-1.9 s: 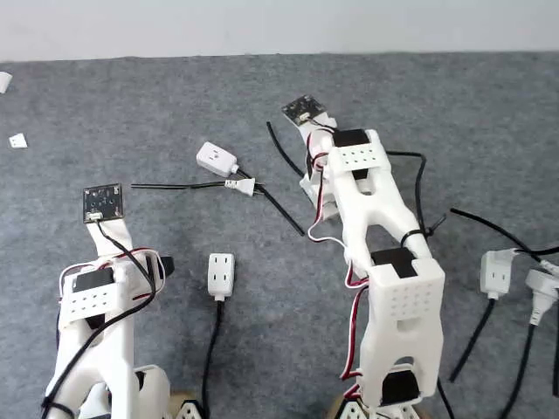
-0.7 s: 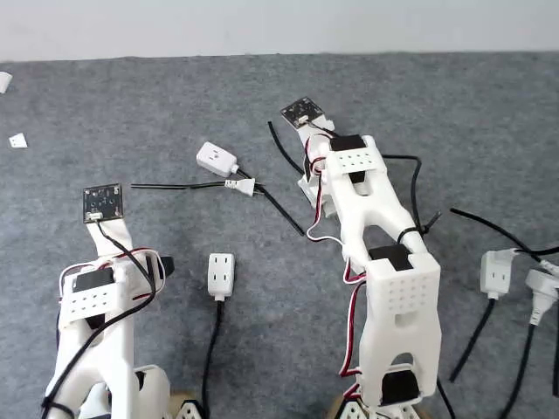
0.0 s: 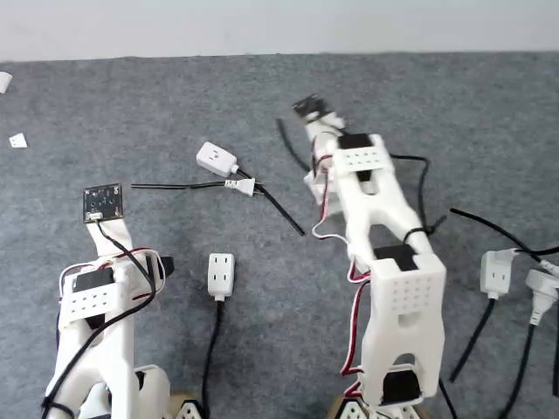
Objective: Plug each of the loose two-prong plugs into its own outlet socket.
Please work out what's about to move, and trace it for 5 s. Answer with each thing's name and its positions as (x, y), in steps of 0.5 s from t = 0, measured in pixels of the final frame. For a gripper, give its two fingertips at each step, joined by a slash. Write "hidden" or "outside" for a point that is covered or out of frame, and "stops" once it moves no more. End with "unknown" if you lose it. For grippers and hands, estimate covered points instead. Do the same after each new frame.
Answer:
white two-prong plug with black cord: (327, 192) (350, 186) (356, 205) (355, 207) (355, 207) (355, 207) (355, 207) (355, 207) (346, 211) (324, 223) (301, 234)
white outlet socket with black cord: (220, 284) (220, 284) (224, 284) (221, 282) (214, 273) (234, 251) (245, 238) stops
left gripper: (131, 272)/(170, 264) (148, 272)/(186, 266) (190, 267)/(233, 267) (199, 274)/(238, 278) (201, 264)/(232, 270) (221, 244)/(250, 248) (232, 231)/(267, 234) (226, 231)/(269, 236) (217, 237)/(254, 244) (208, 249)/(235, 257) (199, 261)/(216, 270)
right gripper: (328, 211)/(343, 203) (351, 206)/(368, 203) (354, 226)/(370, 224) (353, 228)/(369, 225) (353, 228)/(369, 225) (353, 228)/(369, 225) (353, 228)/(369, 225) (353, 228)/(369, 225) (345, 233)/(361, 229) (325, 245)/(340, 238) (304, 258)/(319, 248)

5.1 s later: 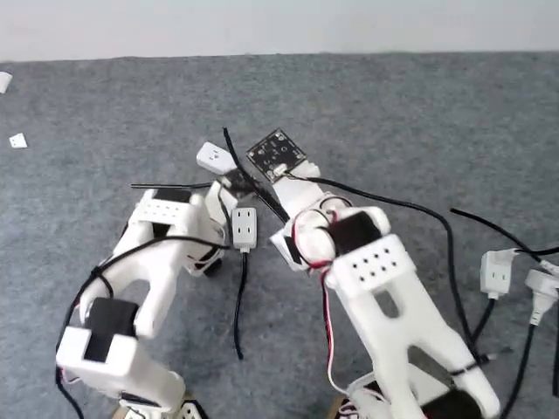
white two-prong plug with black cord: (297, 237) (292, 225) (290, 220) (290, 220) (290, 222) (294, 230) (299, 232) (302, 230) (289, 239) (288, 241) (281, 228)
left gripper: (197, 264)/(212, 272) (202, 275)/(217, 285) (203, 278)/(218, 289) (204, 278)/(219, 289) (202, 257)/(220, 264) (208, 243)/(228, 251) (203, 240)/(222, 248) (207, 245)/(227, 254) (215, 259)/(234, 267) (208, 271)/(226, 281) (165, 251)/(186, 249)
right gripper: (300, 260)/(314, 250) (295, 249)/(309, 239) (294, 246)/(308, 236) (293, 245)/(307, 236) (293, 246)/(307, 237) (297, 253)/(311, 244) (300, 256)/(315, 247) (304, 254)/(319, 245) (291, 264)/(306, 255) (289, 264)/(304, 255) (277, 250)/(293, 244)

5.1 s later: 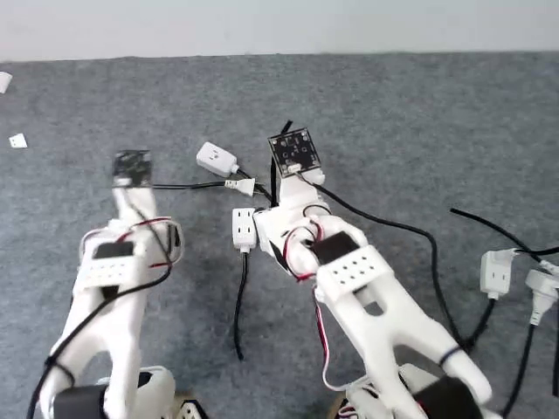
white two-prong plug with black cord: (279, 225) (263, 206) (255, 199) (252, 200) (254, 200) (257, 199) (260, 199) (258, 198) (253, 193) stops
left gripper: (155, 245)/(176, 241) (143, 243)/(165, 237) stops
right gripper: (274, 247)/(291, 242) (258, 228)/(275, 223) (249, 221)/(265, 216) (246, 221)/(263, 216) (248, 221)/(264, 216) (251, 221)/(268, 216) (255, 221)/(272, 216) (253, 220)/(270, 215) (248, 215)/(265, 210) stops

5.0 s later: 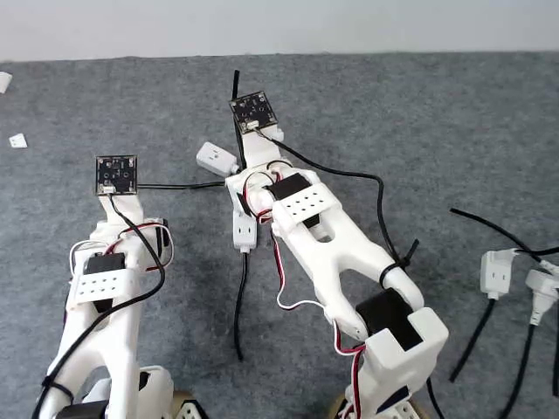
white two-prong plug with black cord: (249, 193) (243, 198) (242, 199) (247, 202) (258, 218) (257, 229) (252, 238) (255, 237) (279, 230) (321, 228) (340, 227)
left gripper: (144, 244)/(166, 240) (144, 244)/(166, 240) (147, 246)/(169, 243) (160, 259)/(182, 261) (178, 281)/(194, 290) (181, 290)/(196, 301) (181, 295)/(196, 307) (179, 287)/(196, 299) (178, 281)/(196, 292) stops
right gripper: (245, 216)/(261, 210) (240, 220)/(257, 214) (240, 222)/(256, 215) (245, 224)/(261, 218) (258, 241)/(274, 233) (257, 252)/(273, 243) (254, 261)/(268, 252) (255, 253)/(270, 244) (279, 236)/(294, 229) (321, 216)/(335, 212) (340, 202)/(354, 200)

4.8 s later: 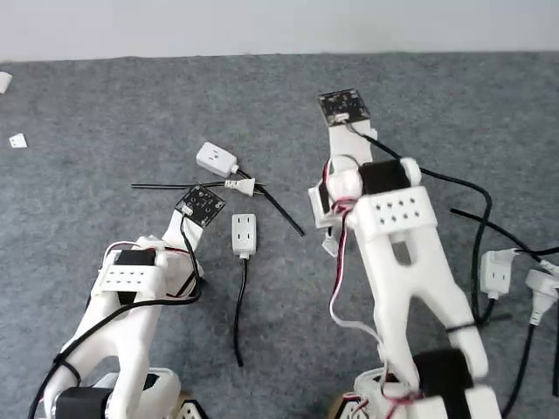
white two-prong plug with black cord: (334, 231) (349, 220) (355, 216) (355, 216) (355, 217) (354, 217) (354, 217) (354, 217) (353, 217) (353, 218) (343, 216)
right gripper: (334, 210)/(347, 207) (349, 190)/(364, 189) (354, 185)/(376, 187) (345, 215)/(369, 218) (342, 216)/(367, 220) (341, 221)/(365, 225) (341, 222)/(364, 226) (341, 221)/(364, 225) (341, 220)/(362, 223) (343, 220)/(362, 222) (335, 216)/(353, 216)

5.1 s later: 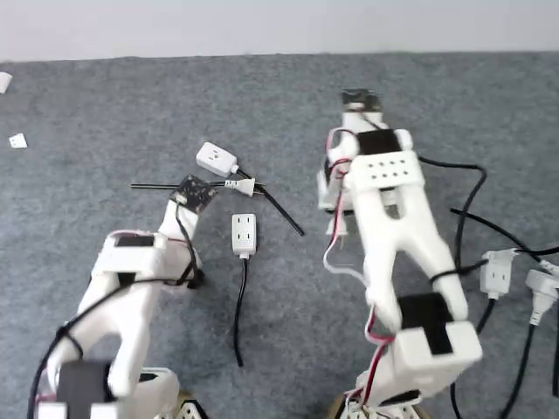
white two-prong plug with black cord: (337, 214) (288, 234) (252, 250) (251, 237) (245, 225) (246, 233) (247, 241) (248, 246) (254, 223) (251, 209) (250, 209)
left gripper: (178, 275)/(197, 285) (179, 276)/(196, 287) (180, 276)/(196, 287) (178, 285)/(194, 297) (178, 289)/(194, 300) (177, 293)/(192, 305) (175, 298)/(191, 310) (173, 301)/(188, 313) (176, 277)/(193, 288) stops
right gripper: (330, 214)/(348, 213) (287, 246)/(302, 239) (254, 268)/(267, 258) (252, 257)/(266, 247) (245, 245)/(259, 237) (246, 253)/(260, 243) (247, 260)/(260, 250) (247, 264)/(260, 254) (253, 238)/(267, 230) (249, 224)/(263, 215) (248, 224)/(262, 215)

